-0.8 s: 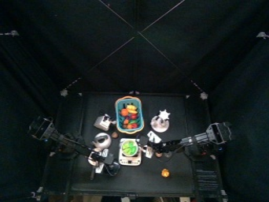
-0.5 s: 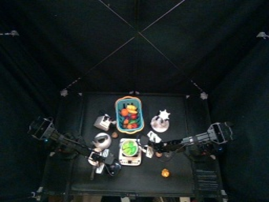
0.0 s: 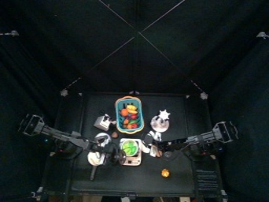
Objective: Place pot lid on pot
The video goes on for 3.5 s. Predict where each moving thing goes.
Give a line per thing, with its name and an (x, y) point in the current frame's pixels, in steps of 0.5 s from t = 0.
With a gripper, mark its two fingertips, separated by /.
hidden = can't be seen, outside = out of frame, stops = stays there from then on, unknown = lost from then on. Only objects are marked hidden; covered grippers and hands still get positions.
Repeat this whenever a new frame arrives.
transparent pot lid: (117, 156) (124, 143) (127, 145) (130, 147) stops
left gripper: (118, 155)/(117, 158) (125, 142)/(124, 144) (127, 144)/(127, 146) (130, 146)/(130, 148) (131, 147)/(130, 149) (131, 147)/(130, 150) stops
right gripper: (144, 146)/(148, 137) (149, 146)/(152, 137) stops

